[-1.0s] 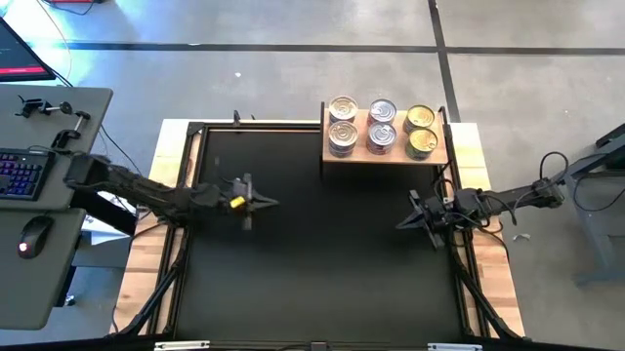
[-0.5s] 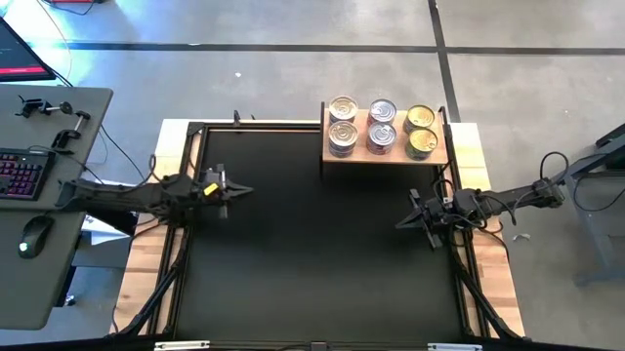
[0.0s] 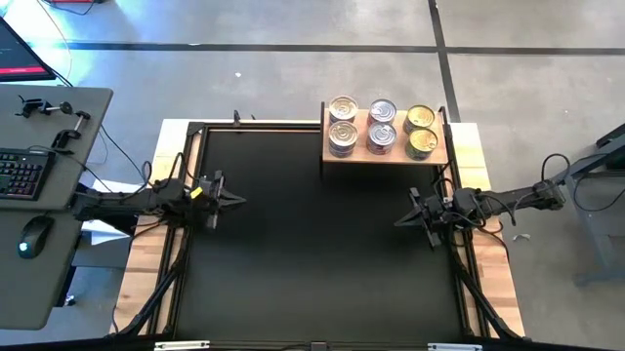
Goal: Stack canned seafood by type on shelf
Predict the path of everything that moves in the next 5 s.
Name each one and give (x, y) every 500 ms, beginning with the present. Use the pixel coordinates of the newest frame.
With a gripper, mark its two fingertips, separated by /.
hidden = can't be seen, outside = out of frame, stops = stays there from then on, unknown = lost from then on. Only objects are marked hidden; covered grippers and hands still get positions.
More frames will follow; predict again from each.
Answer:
right gripper: (394, 223)/(394, 225) (397, 218)/(397, 220) (394, 210)/(394, 212) stops

